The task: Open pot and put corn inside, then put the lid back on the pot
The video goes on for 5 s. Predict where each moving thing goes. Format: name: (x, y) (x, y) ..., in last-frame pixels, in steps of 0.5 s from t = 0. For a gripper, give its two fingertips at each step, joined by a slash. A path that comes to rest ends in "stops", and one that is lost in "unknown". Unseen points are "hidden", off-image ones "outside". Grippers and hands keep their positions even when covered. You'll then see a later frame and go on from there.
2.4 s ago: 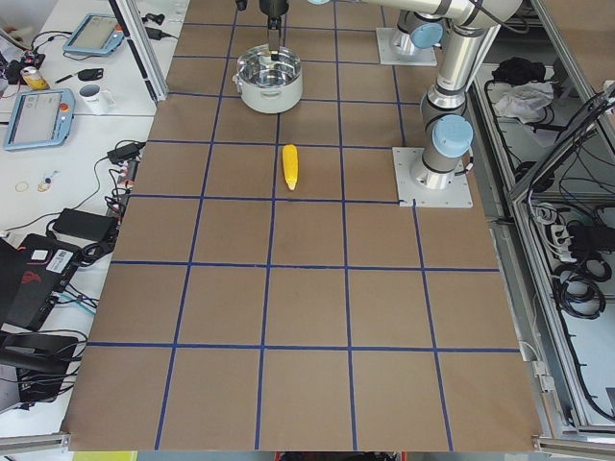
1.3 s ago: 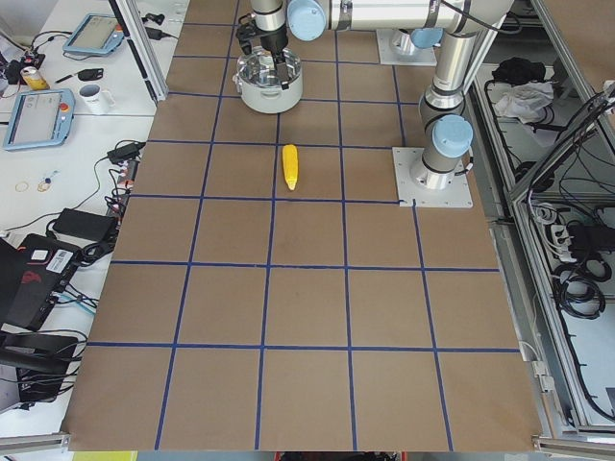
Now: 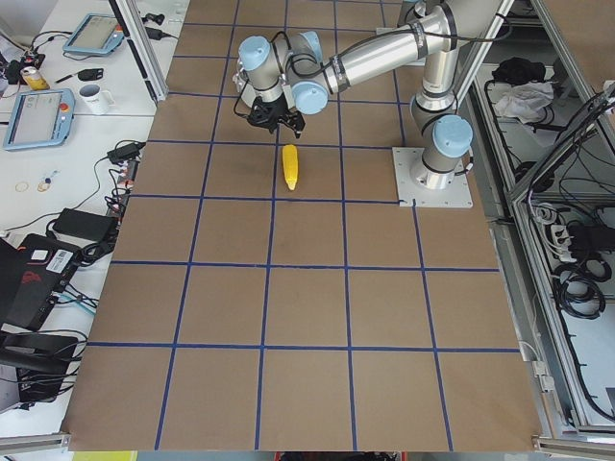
yellow corn cob: (290, 166) (290, 166) (290, 166) (290, 166) (290, 166) (291, 167) (292, 167) (292, 166) (291, 163) (290, 159) (284, 150)
glass pot lid: (269, 65) (269, 65) (269, 65) (269, 65) (269, 65) (269, 65) (269, 65) (269, 65) (269, 65) (269, 65) (269, 51)
robot's left gripper: (298, 137)/(274, 133) (298, 150)/(273, 148) (305, 156)/(280, 158) (305, 158)/(281, 161) (304, 160)/(280, 163) (305, 163)/(282, 167) (303, 164)/(285, 168) (298, 164)/(288, 167) (298, 164)/(288, 166) (299, 161)/(292, 163) (287, 150)/(278, 152)
robot's right gripper: outside outside outside (254, 40)/(259, 27) (259, 59)/(263, 45) (262, 61)/(264, 47) (263, 61)/(265, 48) (263, 61)/(265, 50) (264, 62)/(266, 52) (265, 62)/(266, 53) (264, 57)/(265, 49)

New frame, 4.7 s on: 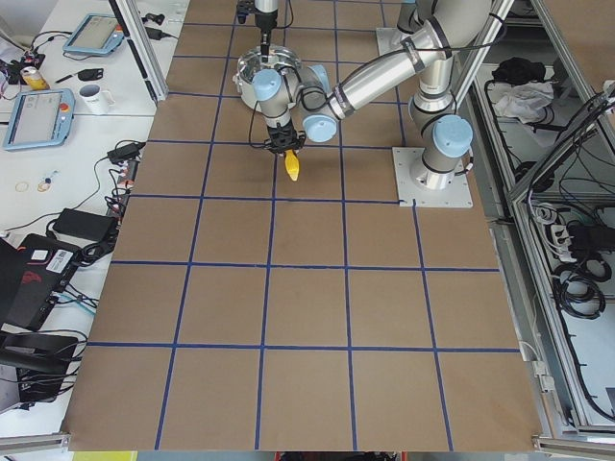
yellow corn cob: (290, 158) (278, 143) (267, 117) (255, 80) (255, 68) (258, 61) (262, 55) (265, 60) (268, 64) (269, 68) (270, 72)
glass pot lid: (269, 65) (268, 39) hidden hidden hidden hidden hidden hidden hidden hidden hidden
robot's left gripper: (296, 157)/(288, 159) (281, 144)/(273, 146) (274, 121)/(265, 122) (260, 82)/(251, 83) (251, 54)/(243, 53) (262, 43)/(254, 43) (267, 53)/(259, 53) (268, 56)/(260, 56) (271, 61)/(264, 61) (275, 66)/(268, 66) (282, 64)/(262, 65)
robot's right gripper: (265, 61)/(266, 53) (262, 46)/(264, 38) outside outside outside stops

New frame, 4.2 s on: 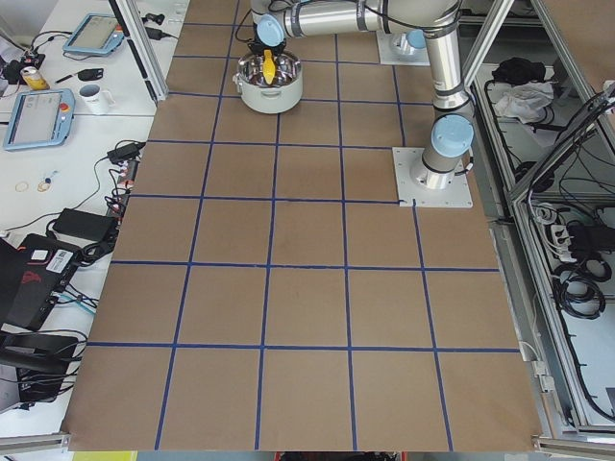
glass pot lid: hidden hidden hidden hidden hidden hidden (263, 49) (266, 56) (268, 62) stops
robot's left gripper: (273, 63)/(266, 63) (278, 66)/(266, 67) (282, 61)/(259, 62) (275, 64)/(251, 64) (271, 60)/(245, 54) (275, 51)/(251, 37) (274, 51)/(260, 31) (277, 55)/(271, 35) (275, 64)/(273, 47) (286, 60)/(286, 41) (286, 60)/(288, 40)
robot's right gripper: outside outside outside outside outside (259, 25)/(260, 17) (258, 45)/(260, 37) (262, 52)/(264, 44) (264, 58)/(266, 50) stops

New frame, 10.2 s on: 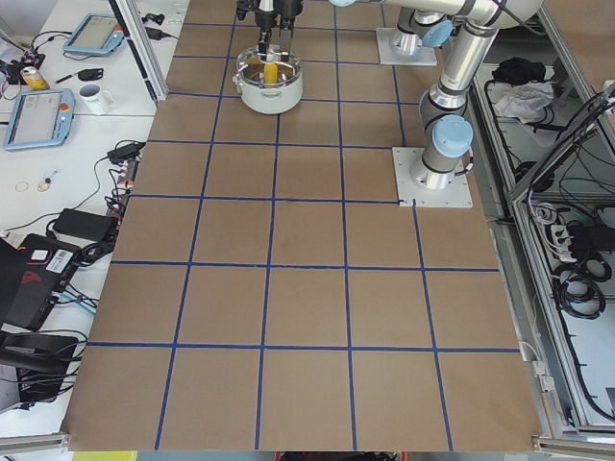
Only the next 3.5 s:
robot's right gripper: (264, 59)/(266, 51) (265, 60)/(267, 52) (266, 61)/(268, 53) (263, 61)/(267, 48) (268, 32)/(272, 17) outside outside outside

